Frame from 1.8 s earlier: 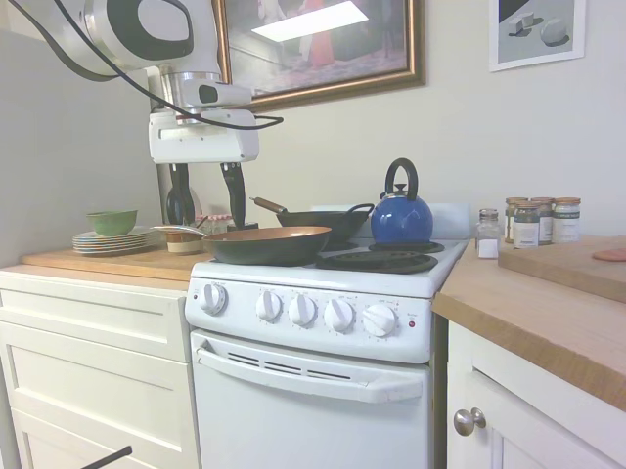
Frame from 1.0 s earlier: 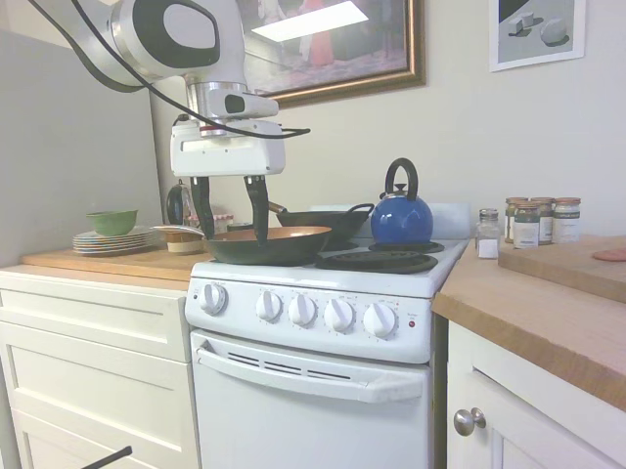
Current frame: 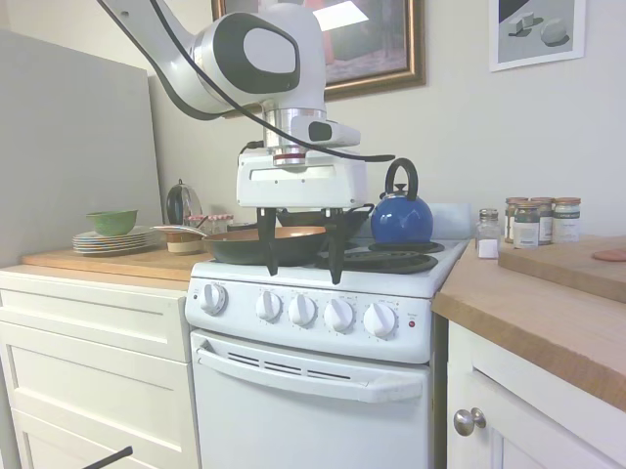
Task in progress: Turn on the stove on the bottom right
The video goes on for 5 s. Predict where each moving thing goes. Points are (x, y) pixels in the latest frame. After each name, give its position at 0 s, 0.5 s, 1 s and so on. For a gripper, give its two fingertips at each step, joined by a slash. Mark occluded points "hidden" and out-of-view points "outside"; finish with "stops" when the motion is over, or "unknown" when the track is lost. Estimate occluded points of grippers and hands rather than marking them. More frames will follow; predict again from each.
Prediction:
gripper: (325, 276)/(278, 270) (326, 273)/(291, 272) (318, 274)/(302, 274) (326, 286)/(326, 286) (354, 297)/(354, 297) (365, 303)/(365, 303) (373, 303)/(373, 303) (375, 309)/(375, 309) (372, 307)/(372, 307) (370, 300)/(370, 300) (370, 295)/(370, 295)

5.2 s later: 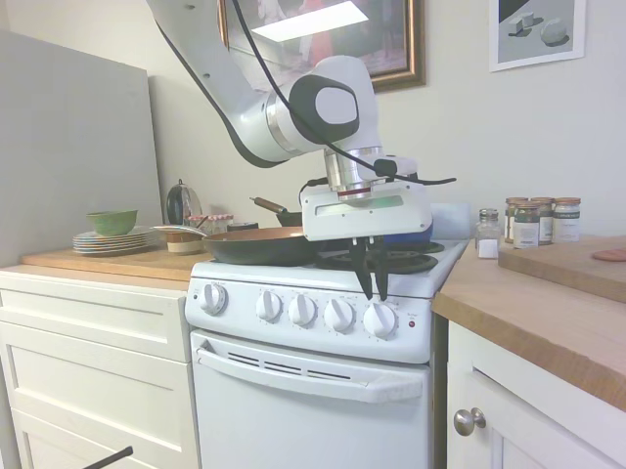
gripper: (374, 293)/(374, 293) (383, 303)/(383, 303) (380, 305)/(380, 305) (375, 305)/(375, 305) (362, 307)/(362, 307) (361, 306)/(361, 306) (355, 305)/(355, 305) (354, 308)/(354, 308) (356, 322)/(356, 322) (356, 336)/(356, 336) (360, 346)/(360, 346)

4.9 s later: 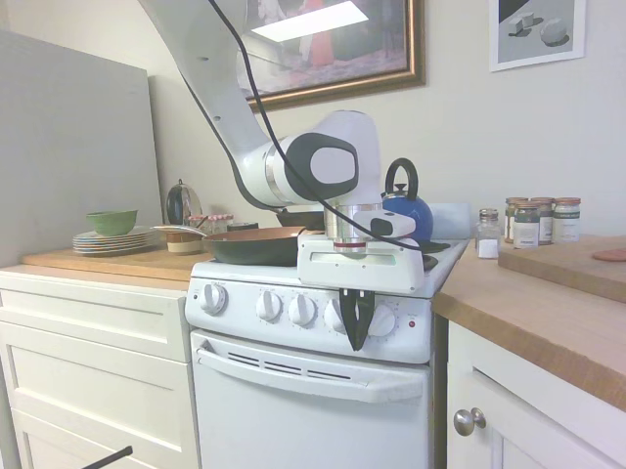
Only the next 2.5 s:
gripper: (360, 345)/(360, 345) (360, 347)/(360, 347) (350, 341)/(350, 341) (325, 318)/(325, 318) (307, 293)/(307, 293) (297, 279)/(289, 279)

